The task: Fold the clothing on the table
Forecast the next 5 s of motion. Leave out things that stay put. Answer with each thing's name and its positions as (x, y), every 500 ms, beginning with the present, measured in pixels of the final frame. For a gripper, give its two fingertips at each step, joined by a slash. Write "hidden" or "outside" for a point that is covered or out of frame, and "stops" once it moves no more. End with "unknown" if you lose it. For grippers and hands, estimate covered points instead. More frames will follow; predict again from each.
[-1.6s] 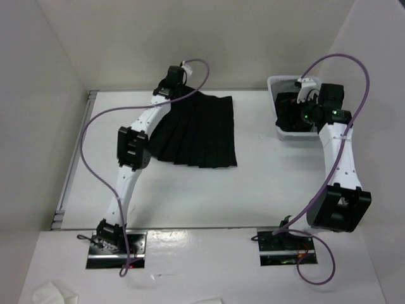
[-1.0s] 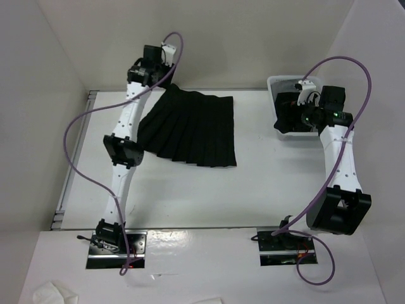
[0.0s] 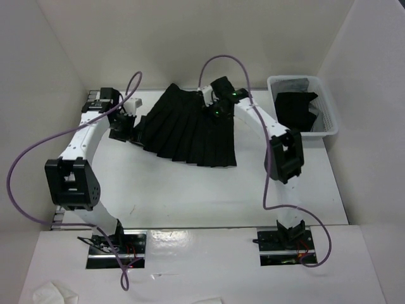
black pleated skirt: (189, 130) (189, 130) (189, 130) (190, 130) (190, 130) (188, 143) (186, 162) (185, 166) stops
robot's left gripper: (126, 141)/(145, 144) (109, 145)/(130, 147) (104, 146)/(126, 147) (104, 146)/(126, 147) (104, 147)/(126, 148) (104, 147)/(126, 148) (105, 144)/(127, 145) (127, 133)/(145, 134) (134, 133)/(149, 134) (140, 134)/(154, 135) (144, 130)/(156, 131)
robot's right gripper: (205, 131)/(220, 121) (186, 115)/(203, 107) (183, 117)/(200, 111) (178, 126)/(195, 121) (185, 132)/(203, 127) (184, 147)/(200, 139) (188, 167)/(203, 155) (220, 103)/(237, 98) (223, 113)/(237, 110) (219, 117)/(231, 114) (210, 125)/(221, 121)

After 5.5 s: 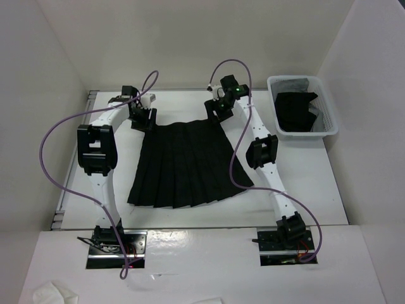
black pleated skirt: (185, 166) (185, 165) (185, 164) (185, 163) (187, 161) (189, 156) (189, 145) (193, 167) (196, 188) (197, 191) (199, 193)
robot's left gripper: (145, 131)/(157, 132) (147, 130)/(156, 131) (150, 124)/(158, 126) (153, 124)/(158, 125) (155, 118)/(156, 119) (153, 116)/(154, 116) (148, 120)/(149, 121) (155, 145)/(156, 145) (158, 168)/(160, 171) (163, 175)/(168, 188) (122, 133)/(142, 142)
robot's right gripper: (209, 125)/(219, 121) (215, 123)/(221, 121) (213, 123)/(219, 120) (213, 123)/(217, 121) (216, 122)/(216, 122) (219, 107)/(219, 107) (223, 104)/(223, 104) (224, 128)/(224, 128) (233, 154)/(233, 154) (230, 198)/(233, 182) (208, 178)/(217, 162)

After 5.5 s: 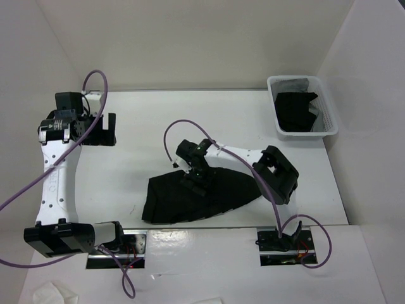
black pleated skirt: (200, 196) (197, 192) (194, 160) (183, 150) (175, 151) (172, 154) (170, 156) (170, 156) (171, 155) (179, 150) (179, 150)
robot's left gripper: (90, 139)/(115, 140) (88, 140)/(113, 141) (86, 141)/(111, 141) (87, 141)/(112, 142) (86, 141)/(111, 142) (88, 140)/(113, 140) (91, 138)/(115, 139) (92, 139)/(116, 139) (92, 139)/(116, 139) (91, 139)/(115, 139) (109, 147)/(129, 147)
robot's right gripper: (203, 196)/(212, 179) (201, 196)/(212, 180) (194, 162)/(209, 151) (186, 148)/(199, 136) (168, 161)/(177, 146) (173, 146)/(184, 130) (213, 185)/(224, 169) (202, 170)/(215, 155) (201, 169)/(214, 156) (211, 155)/(226, 144) (212, 145)/(227, 133)

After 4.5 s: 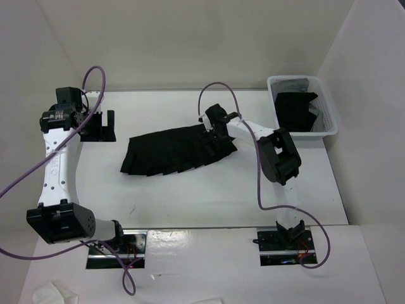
robot's left gripper: (91, 139)/(115, 139) (109, 147)/(129, 147) (129, 155)/(134, 154) (120, 148)/(135, 146) (127, 145)/(138, 143) (127, 145)/(136, 143) (131, 145)/(139, 144) (135, 147)/(138, 146) (141, 148)/(141, 148) stops
robot's right gripper: (211, 155)/(226, 144) (212, 145)/(227, 133) (224, 138)/(240, 129) (227, 138)/(243, 129) (227, 139)/(244, 129) (228, 139)/(245, 129) (229, 139)/(245, 130) (229, 139)/(246, 129) (231, 138)/(248, 129) (234, 139)/(250, 136) (228, 134)/(242, 132)

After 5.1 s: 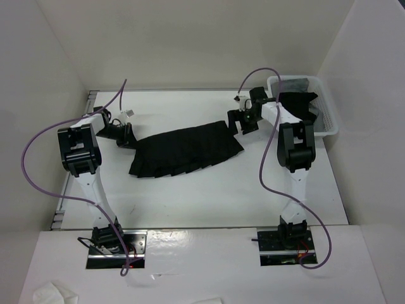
black pleated skirt: (186, 150) (186, 150) (186, 151) (187, 150) (186, 149) (177, 151) (170, 156) (166, 159) stops
robot's left gripper: (141, 149)/(141, 149) (141, 149)/(141, 149) (141, 149)/(141, 149) (141, 149)/(141, 149) (141, 151)/(141, 151) (141, 153)/(141, 153) (141, 154)/(141, 154) (142, 155)/(142, 155) (142, 156)/(142, 156) (132, 153)/(142, 151) (77, 117)/(101, 119)
robot's right gripper: (228, 136)/(242, 133) (218, 136)/(231, 133) (222, 138)/(228, 136) (226, 140)/(226, 140) (220, 121)/(220, 121) (191, 125)/(191, 125) (161, 135)/(161, 135) (153, 152)/(154, 152) (144, 150)/(147, 147) (138, 155)/(144, 144) (201, 89)/(219, 78)

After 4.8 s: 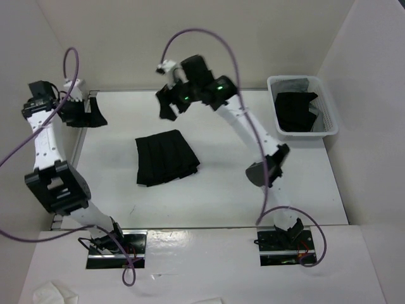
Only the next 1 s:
robot's left gripper: (90, 122)/(108, 122) (76, 139)/(101, 137) (72, 150)/(98, 145)
robot's right gripper: (160, 116)/(171, 103) (249, 106)/(273, 102) (292, 135)/(317, 140)

